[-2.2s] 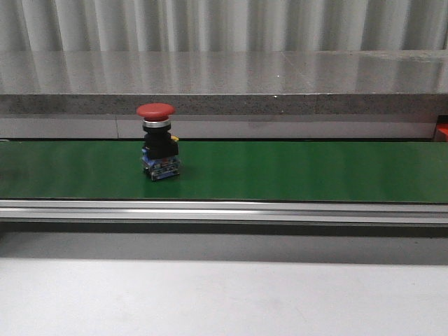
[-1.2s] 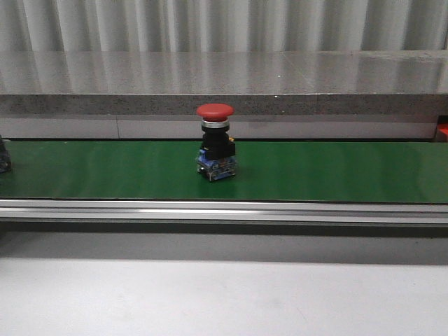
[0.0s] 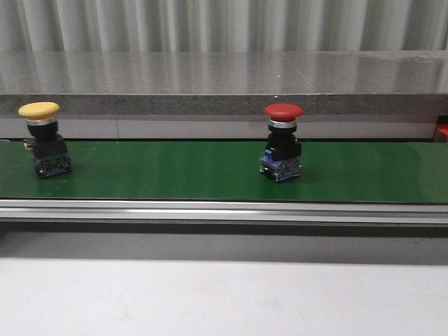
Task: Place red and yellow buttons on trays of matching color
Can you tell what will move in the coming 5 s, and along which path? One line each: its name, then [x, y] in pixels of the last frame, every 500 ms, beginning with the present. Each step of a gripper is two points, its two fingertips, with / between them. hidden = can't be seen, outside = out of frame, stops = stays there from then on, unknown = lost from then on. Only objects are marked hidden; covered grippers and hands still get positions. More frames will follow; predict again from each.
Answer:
red mushroom push button: [281, 143] [309, 143] [337, 143] [372, 132] [432, 75] hidden hidden hidden hidden hidden hidden
yellow mushroom push button: [45, 140] [71, 140] [97, 140] [125, 140] [152, 140] [179, 140] [206, 141] [233, 141] [259, 141] [286, 141] [314, 141]
robot's right gripper: outside outside [372, 95]/[417, 93] [350, 131]/[374, 129] [415, 51]/[441, 50] outside outside outside outside outside outside

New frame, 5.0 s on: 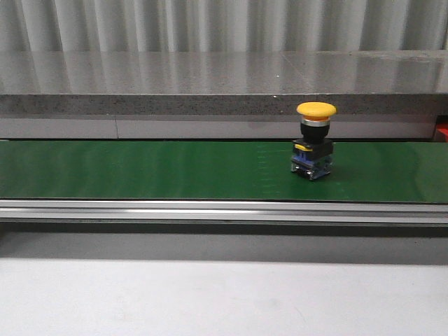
yellow mushroom push button: [314, 141] [341, 141] [371, 141] [410, 119] hidden hidden hidden hidden hidden hidden hidden
robot's right gripper: outside [416, 82]/outside [370, 119]/[404, 114] [381, 127]/[403, 124] outside outside outside outside outside outside outside

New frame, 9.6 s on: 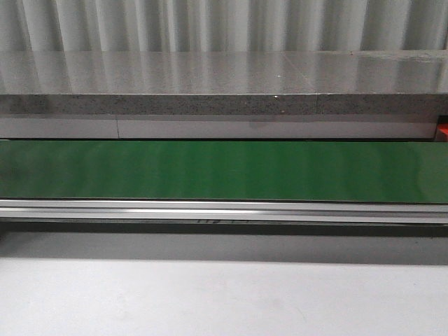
red mushroom push button: hidden hidden hidden [6, 138] [23, 137] [48, 137] [76, 137] [103, 138] [129, 138] [156, 138] [181, 138]

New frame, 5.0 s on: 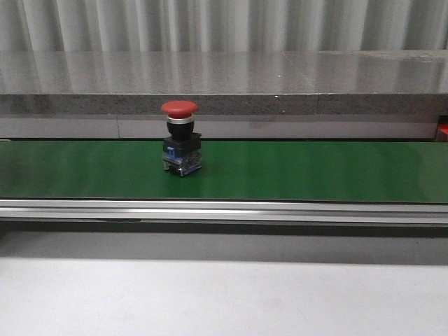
red mushroom push button: [181, 138] [208, 139] [235, 139] [262, 139] [289, 139] [316, 137] [344, 129] [391, 92] hidden hidden hidden
yellow mushroom push button: hidden [1, 151] [11, 141] [31, 141] [56, 141] [82, 141] [111, 141] [139, 141] [165, 141] [192, 142] [219, 142]
robot's right gripper: outside outside outside outside outside [399, 73]/[444, 77] [341, 111]/[379, 111] [367, 85]/[389, 85] outside outside outside

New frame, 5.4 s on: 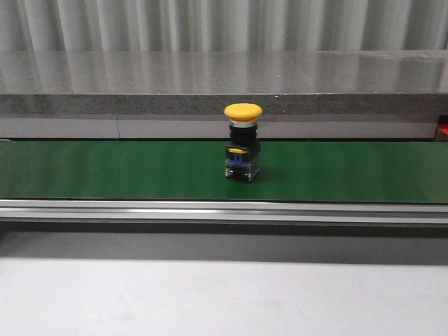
yellow mushroom push button: [243, 142] [270, 142] [298, 143] [327, 143] [357, 143] [387, 143] [418, 139] hidden hidden hidden hidden
robot's right gripper: outside outside outside outside outside [396, 105]/[428, 106] [390, 137]/[411, 137] outside outside outside outside

